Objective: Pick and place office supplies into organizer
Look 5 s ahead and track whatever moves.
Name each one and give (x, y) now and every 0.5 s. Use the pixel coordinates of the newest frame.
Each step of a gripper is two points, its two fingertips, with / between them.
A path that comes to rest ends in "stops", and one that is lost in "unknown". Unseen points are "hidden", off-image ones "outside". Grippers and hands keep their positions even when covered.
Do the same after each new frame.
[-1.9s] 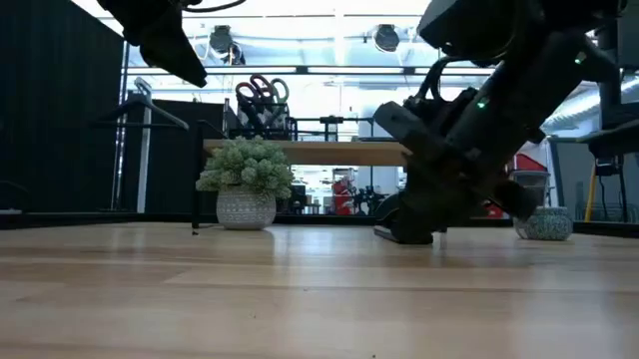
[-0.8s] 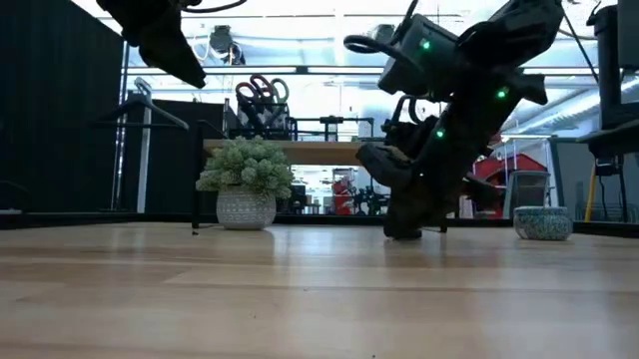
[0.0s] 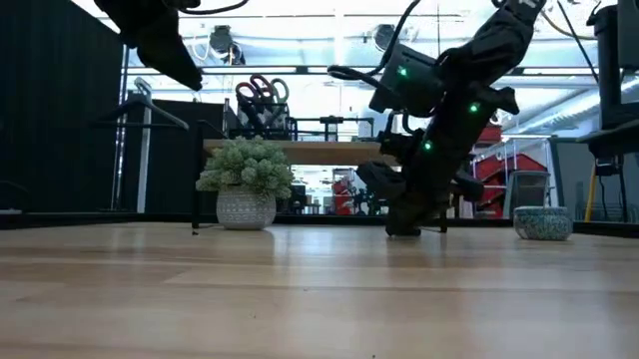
right gripper: (390, 233)/(414, 231) (396, 231)/(418, 229) (398, 230)/(420, 228) (399, 230)/(421, 228) (409, 232)/(408, 225) (416, 223)/(402, 217) (415, 209)/(402, 205) (407, 226)/(392, 207) (405, 230)/(387, 207) (402, 231)/(380, 205) (396, 232)/(379, 206)

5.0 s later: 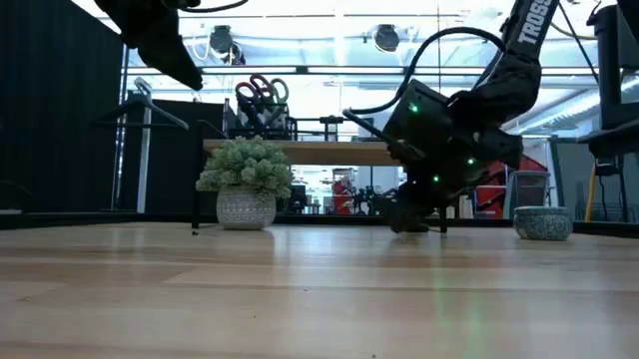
right gripper: (396, 232)/(379, 206) (394, 235)/(376, 206) (434, 238)/(407, 211) (443, 212)/(418, 190) (462, 182)/(440, 154) (492, 183)/(479, 153) (487, 179)/(488, 167) (505, 150)/(505, 145) (526, 163)/(552, 173) (525, 194)/(549, 195) (529, 222)/(547, 213)

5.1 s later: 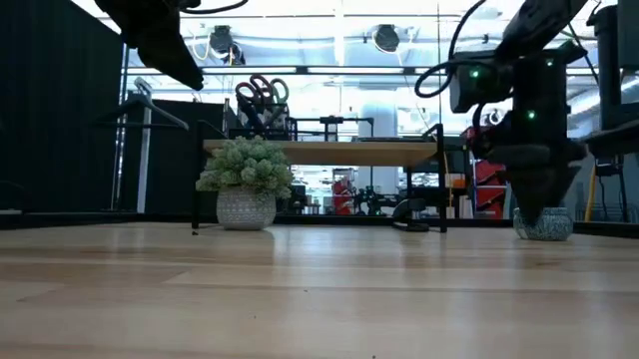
small speckled bowl: (543, 223) (542, 223) (471, 152) (400, 93) (342, 94) (316, 123) (313, 133) stops
right gripper: (530, 227)/(547, 216) (532, 228)/(543, 218) (460, 149)/(481, 148) (389, 85)/(418, 91) (329, 90)/(357, 92) (305, 124)/(329, 125) (302, 133)/(326, 134) (302, 133)/(326, 134) (304, 133)/(329, 134) (305, 131)/(329, 134) (316, 97)/(334, 106)

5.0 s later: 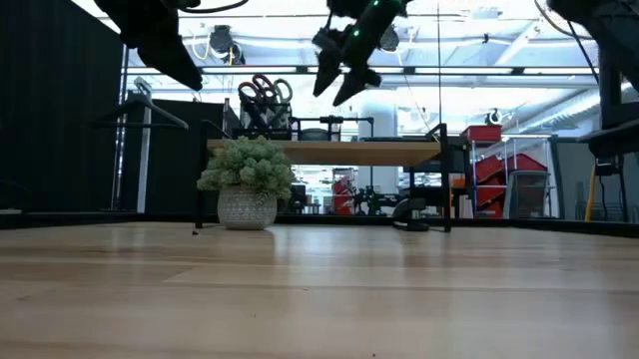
left gripper: (199, 90)/(203, 79) (195, 92)/(199, 82) (191, 95)/(195, 86) (172, 115)/(176, 105) (170, 157)/(176, 148) (190, 177)/(196, 168) (196, 179)/(201, 171) (196, 179)/(202, 171) (196, 179)/(202, 171) (197, 179)/(203, 171) (201, 174)/(209, 167)
right gripper: (316, 97)/(334, 106) (335, 66)/(351, 75) (355, 35)/(368, 44) (364, 83)/(381, 92) (338, 156)/(347, 155) (285, 179)/(291, 173) (258, 172)/(267, 169) (258, 172)/(263, 168) (261, 175)/(264, 170) (262, 174)/(267, 169) (262, 165)/(272, 163)

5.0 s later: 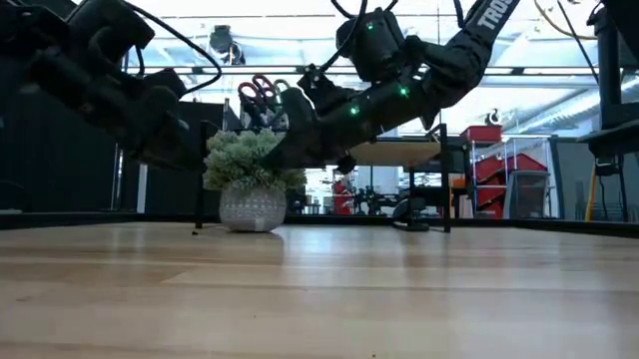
succulent in patterned pot: (253, 182) (253, 182) (253, 182) (253, 182) (253, 181) (250, 177) (251, 175) (254, 175) (257, 175) (260, 175) (264, 175)
left gripper: (201, 174)/(209, 167) (201, 177)/(209, 170) (205, 186)/(216, 181) (215, 187)/(225, 182) (224, 185)/(228, 183) (218, 182)/(225, 182) (214, 189)/(224, 186) (211, 195)/(224, 189) (212, 194)/(226, 187) (218, 192)/(229, 185) (224, 190)/(233, 184)
right gripper: (262, 165)/(272, 163) (295, 174)/(306, 182) (283, 193)/(287, 196) (273, 183)/(278, 183) (263, 177)/(273, 179) (253, 171)/(267, 173) (258, 170)/(272, 172) (265, 170)/(279, 173) (271, 175)/(283, 177) (279, 190)/(287, 186) (288, 205)/(292, 196)

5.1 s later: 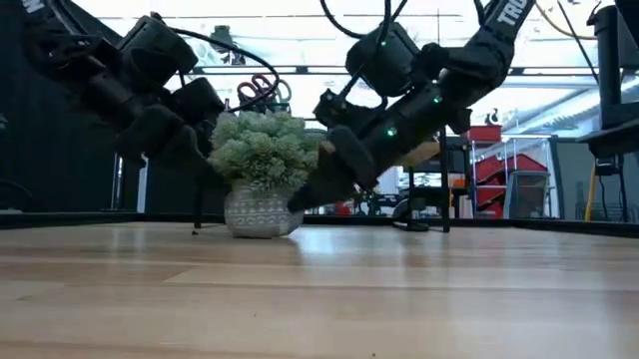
succulent in patterned pot: (265, 175) (278, 169) (302, 166) (333, 166) (364, 166) (404, 162) (464, 160) (536, 157) (597, 154) (634, 152) (637, 152)
left gripper: (225, 189)/(234, 183) (245, 180)/(249, 176) (271, 178)/(273, 173) (301, 180)/(304, 175) (331, 182)/(335, 176) (373, 181)/(377, 174) (428, 189)/(432, 182) (503, 182)/(506, 174) (582, 170)/(583, 161) (623, 166)/(626, 156) (608, 169)/(624, 154)
right gripper: (290, 207)/(293, 197) (301, 205)/(305, 196) (327, 203)/(331, 195) (362, 201)/(368, 195) (397, 200)/(404, 195) (442, 194)/(447, 187) (510, 181)/(516, 175) (565, 187)/(570, 181) outside outside outside

